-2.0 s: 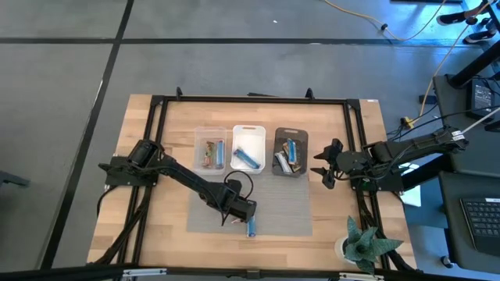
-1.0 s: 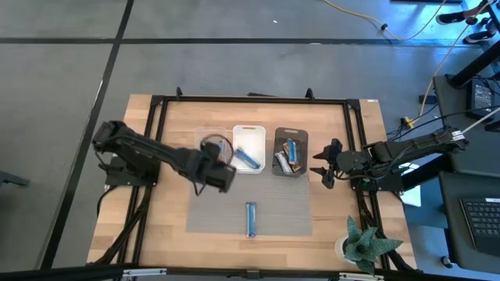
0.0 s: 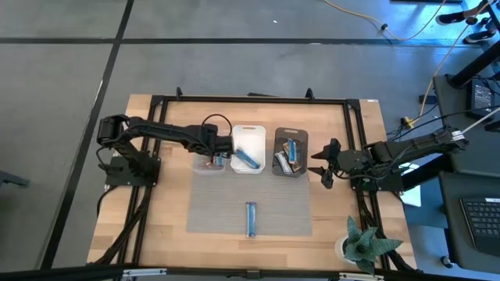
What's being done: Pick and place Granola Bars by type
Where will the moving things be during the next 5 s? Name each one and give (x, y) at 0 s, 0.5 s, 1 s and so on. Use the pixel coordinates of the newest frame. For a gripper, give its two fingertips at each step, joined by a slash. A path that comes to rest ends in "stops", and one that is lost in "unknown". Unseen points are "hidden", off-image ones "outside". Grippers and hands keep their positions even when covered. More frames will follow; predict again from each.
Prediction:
robot's left gripper: (209, 147)/(215, 148) (210, 147)/(217, 149) (219, 143)/(226, 148) (227, 163)/(231, 171) (227, 187)/(226, 197) stops
robot's right gripper: (308, 168)/(311, 157) (307, 168)/(311, 157) (300, 165)/(303, 155) (273, 171)/(282, 163) (245, 208)/(256, 202) (250, 218)/(262, 214) (244, 221)/(256, 217) (246, 221)/(258, 216) stops

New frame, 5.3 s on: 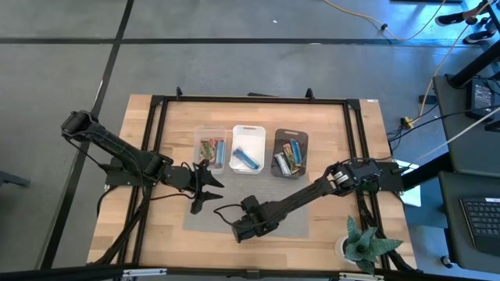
robot's left gripper: (224, 187)/(223, 197) (224, 187)/(223, 197) (223, 191)/(222, 200) (223, 191)/(222, 200) (223, 191)/(222, 200) (223, 191)/(222, 200) (211, 179)/(210, 188) (203, 174)/(201, 182) (192, 164)/(189, 172) (190, 158)/(188, 165) (194, 160)/(193, 166)
robot's right gripper: (249, 220)/(254, 218) (246, 206)/(251, 203) (246, 157)/(251, 154) (243, 149)/(248, 146) (244, 151)/(249, 148) (243, 152)/(251, 148) (257, 179)/(263, 169) (262, 225)/(264, 213) (279, 227)/(273, 216) (306, 222)/(296, 213) (321, 211)/(309, 202)

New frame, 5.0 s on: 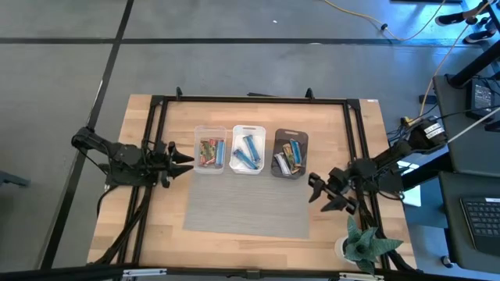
robot's right gripper: (321, 211)/(309, 202) (321, 205)/(310, 197) (315, 185)/(307, 175) (321, 179)/(315, 168) (320, 176)/(316, 164) (316, 173)/(314, 161) (312, 176)/(311, 163) stops

